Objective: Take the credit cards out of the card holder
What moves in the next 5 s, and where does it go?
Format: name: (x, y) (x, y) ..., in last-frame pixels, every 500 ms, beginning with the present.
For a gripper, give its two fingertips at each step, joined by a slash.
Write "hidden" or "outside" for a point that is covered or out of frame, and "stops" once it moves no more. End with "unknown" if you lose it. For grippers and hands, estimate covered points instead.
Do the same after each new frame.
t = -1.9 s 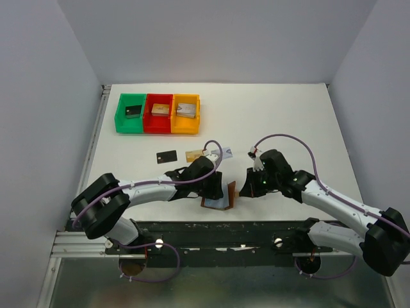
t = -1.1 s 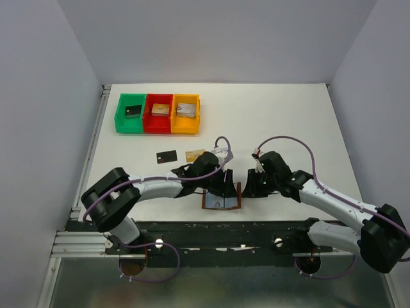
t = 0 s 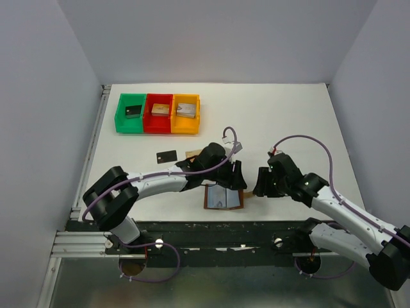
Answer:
robot's left gripper: (240, 183)/(247, 186) (205, 178)/(208, 178) (211, 186)/(211, 186) (211, 192)/(211, 192) (210, 190)/(210, 190) (214, 188)/(214, 188) (214, 194)/(214, 194) (213, 194)/(213, 194) (210, 193)/(210, 193) stops
robot's right gripper: (254, 191)/(265, 191) (237, 185)/(240, 185) (223, 190)/(226, 190) (230, 198)/(232, 198) (233, 196)/(236, 196) (225, 191)/(229, 192) (223, 194)/(227, 194) (222, 194)/(226, 195) stops

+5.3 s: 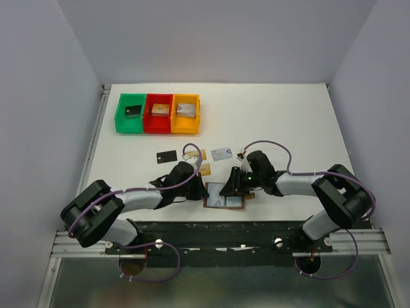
silver credit card: (217, 195) (217, 196) (218, 196) (222, 196) (225, 196) (227, 196) (229, 196) (230, 196) (231, 196) (232, 196) (236, 195)
robot's right gripper: (220, 194)/(223, 195) (219, 195)/(222, 197) (219, 195)/(221, 197) (216, 194)/(219, 196) (220, 195)/(223, 196) (224, 195)/(226, 196) (225, 195)/(228, 196) (228, 194)/(229, 195) (230, 194)/(230, 194) (232, 194)/(232, 194) (237, 193)/(237, 193)

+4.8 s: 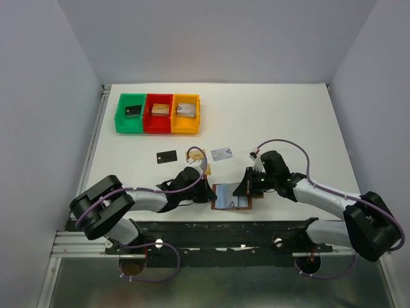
brown card holder: (231, 196) (229, 198) (222, 198) stops
silver credit card: (233, 196) (240, 193) (242, 184) (235, 198) (228, 207) (220, 190) (214, 179) (212, 171) (221, 160) (223, 165) (224, 168)
robot's left gripper: (216, 197)/(216, 197) (213, 199)/(213, 199) (208, 178)/(220, 181) (217, 183)/(220, 194) (223, 202)/(223, 203) (211, 188)/(211, 188) (203, 173)/(203, 173) (203, 172)/(203, 172) (184, 160)/(193, 160) (177, 179)/(188, 177) (178, 179)/(187, 179)
robot's right gripper: (234, 193)/(234, 193) (242, 191)/(242, 191) (244, 182)/(244, 182) (235, 202)/(235, 202) (230, 206)/(230, 206) (236, 182)/(241, 177) (224, 177)/(227, 175) (220, 180)/(220, 180) (229, 168)/(229, 168) (236, 178)/(236, 178) (229, 169)/(229, 169)

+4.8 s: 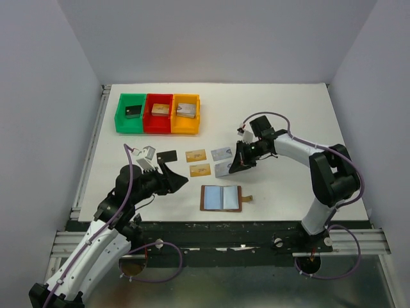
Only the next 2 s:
robot's left gripper: (178, 179)/(187, 179) (179, 180)/(189, 180) (178, 181)/(190, 180) (178, 181)/(190, 180) (168, 181)/(183, 178)
robot's right gripper: (230, 172)/(230, 172) (230, 170)/(230, 170) (232, 170)/(232, 170) (234, 166)/(238, 167) (250, 153)/(255, 153)

